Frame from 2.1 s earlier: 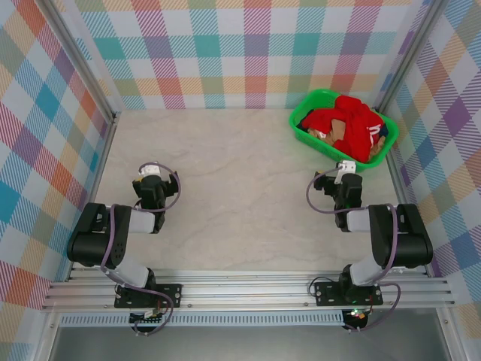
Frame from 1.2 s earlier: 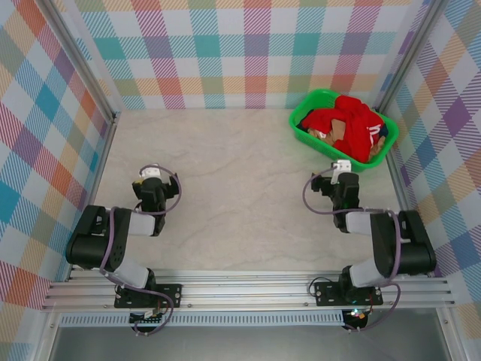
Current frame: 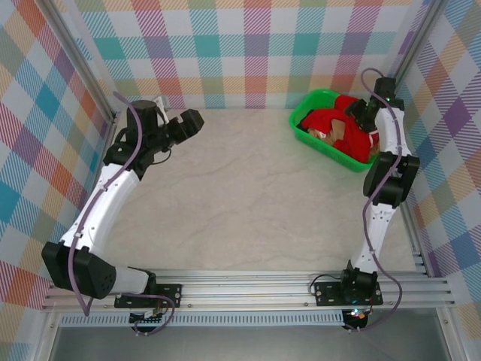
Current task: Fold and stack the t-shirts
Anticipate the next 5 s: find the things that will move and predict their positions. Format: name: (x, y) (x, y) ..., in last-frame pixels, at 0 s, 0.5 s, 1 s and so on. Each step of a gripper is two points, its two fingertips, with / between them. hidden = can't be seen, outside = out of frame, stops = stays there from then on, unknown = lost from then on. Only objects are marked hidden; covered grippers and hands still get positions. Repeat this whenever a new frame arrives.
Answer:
red t-shirt: (349, 127) (343, 109) (305, 94) (244, 138) (222, 183) (217, 193) (217, 193) (217, 192) (218, 191) (275, 172) (285, 167)
green plastic basket: (343, 130) (343, 130) (343, 130) (343, 130) (343, 130) (347, 129) (352, 129) stops
robot's left gripper: (182, 130)/(200, 119) (182, 134)/(200, 123) (177, 136)/(197, 124) (160, 144)/(180, 130) (192, 175)/(208, 166) (192, 176)/(208, 167) (202, 187)/(217, 180) (211, 231)/(230, 236) (236, 212)/(237, 212) (277, 149)/(277, 149) (243, 92)/(243, 92)
robot's right gripper: (348, 114)/(359, 124) (358, 110)/(358, 110) (326, 7)/(326, 7) (226, 128)/(238, 132) (281, 132)/(290, 138) (301, 136)/(308, 143) (297, 135)/(305, 142) (284, 193)/(295, 199) (290, 201)/(301, 207) (315, 180)/(325, 188) (334, 171)/(345, 179)

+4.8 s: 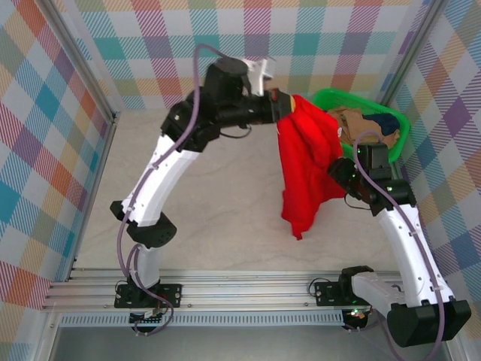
red t-shirt: (309, 160) (248, 176) (234, 180) stops
robot's left gripper: (290, 102)/(291, 102) (161, 165)/(175, 155) (213, 208)/(229, 201) (235, 200)/(252, 198) (233, 198)/(233, 198) (240, 195)/(255, 195) (245, 209)/(256, 213) (239, 214)/(250, 218) (245, 216)/(254, 218) (224, 219)/(224, 219) (226, 199)/(246, 199)
robot's right gripper: (333, 169)/(343, 178) (318, 186)/(329, 194) (298, 205)/(309, 213) (294, 195)/(303, 202) (301, 193)/(301, 193) (300, 186)/(300, 186) (299, 190)/(299, 190) (298, 190)/(299, 190) (299, 190)/(299, 190) (299, 190)/(299, 190) (301, 182)/(301, 182)

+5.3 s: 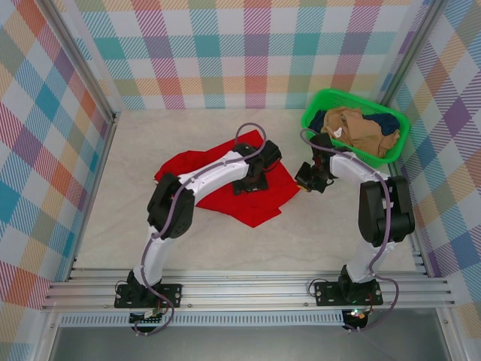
red t-shirt: (234, 179) (234, 179) (230, 180) (232, 184) (229, 196) (224, 196) (218, 188) (219, 188) (224, 190) (230, 193) (235, 195)
robot's left gripper: (239, 191)/(257, 188) (234, 205)/(244, 203) (230, 202)/(230, 202) (214, 210)/(214, 210) (185, 210)/(185, 210) (148, 196)/(148, 195) (145, 185)/(146, 184) (149, 223)/(160, 216) (170, 238)/(176, 234) (157, 217)/(157, 216) (135, 214)/(135, 214)
robot's right gripper: (301, 186)/(301, 186) (301, 186)/(301, 186) (300, 187)/(300, 187) (305, 182)/(305, 182) (317, 178)/(317, 178) (312, 164)/(312, 164) (300, 152)/(300, 152) (301, 170)/(301, 170) (300, 171)/(300, 171) (302, 169)/(302, 169) (306, 222)/(311, 225)

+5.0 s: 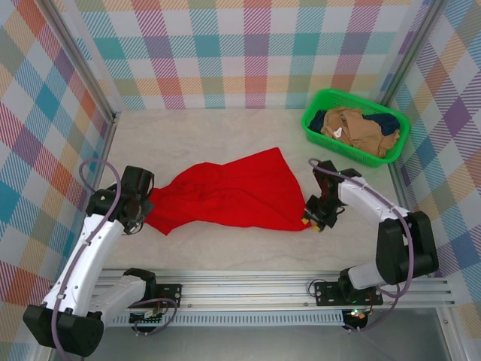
red t-shirt: (235, 195) (236, 196) (236, 197) (237, 199) (237, 200) (228, 168) (216, 128) (213, 144) (204, 103) (210, 110) (221, 157)
robot's left gripper: (135, 214)/(135, 214) (141, 221)/(141, 221) (143, 222)/(144, 222) (148, 223)/(148, 222) (150, 222)/(150, 222) (144, 152)/(144, 151) (87, 76)/(87, 76) (89, 41)/(89, 41) (93, 36)/(93, 36) (118, 91)/(118, 91) (181, 232)/(181, 232)
robot's right gripper: (306, 222)/(312, 226) (308, 230)/(316, 236) (302, 227)/(308, 233) (303, 225)/(312, 234) (304, 232)/(309, 236) (292, 137)/(292, 137) (319, 86)/(319, 86) (301, 76)/(301, 76) (299, 38)/(299, 38) (301, 83)/(302, 83) (298, 200)/(298, 200)

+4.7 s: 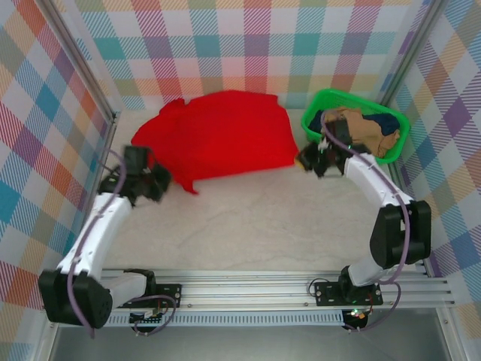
red t-shirt: (218, 138) (223, 170) (232, 175) (231, 178) (223, 184) (217, 190) stops
robot's left gripper: (171, 179)/(171, 179) (185, 232)/(185, 232) (184, 224)/(191, 214) (166, 148)/(169, 144) (164, 156)/(165, 154) (143, 183)/(147, 178) (145, 145)/(151, 137) (143, 158)/(153, 153) (146, 160)/(146, 160) (140, 171)/(140, 170) (138, 143)/(142, 139)
robot's right gripper: (297, 160)/(297, 160) (305, 204)/(305, 204) (321, 221)/(321, 221) (307, 179)/(315, 184) (286, 170)/(292, 174) (272, 173)/(280, 177) (263, 162)/(271, 166) (260, 157)/(269, 161) stops

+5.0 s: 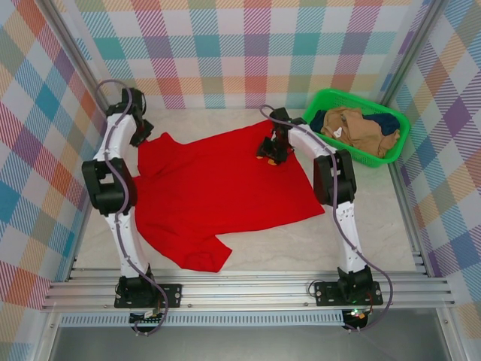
red t-shirt: (215, 189) (216, 187) (217, 185) (219, 181) (217, 180) (218, 180) (219, 162) (219, 162) (219, 162) (218, 165) (216, 169)
robot's left gripper: (138, 143)/(142, 139) (161, 148)/(163, 146) (175, 125)/(177, 122) (168, 122)/(174, 113) (143, 180)/(149, 172) (152, 195)/(157, 188) (148, 169)/(157, 160) (178, 204)/(190, 200) (182, 217)/(191, 215) (181, 225)/(184, 224) (166, 239)/(167, 239)
robot's right gripper: (259, 158)/(268, 162) (260, 157)/(269, 161) (268, 152)/(278, 156) (274, 150)/(283, 156) (276, 167)/(284, 172) (280, 176)/(288, 181) (280, 164)/(289, 170) (283, 165)/(292, 171) (284, 170)/(294, 176) stops

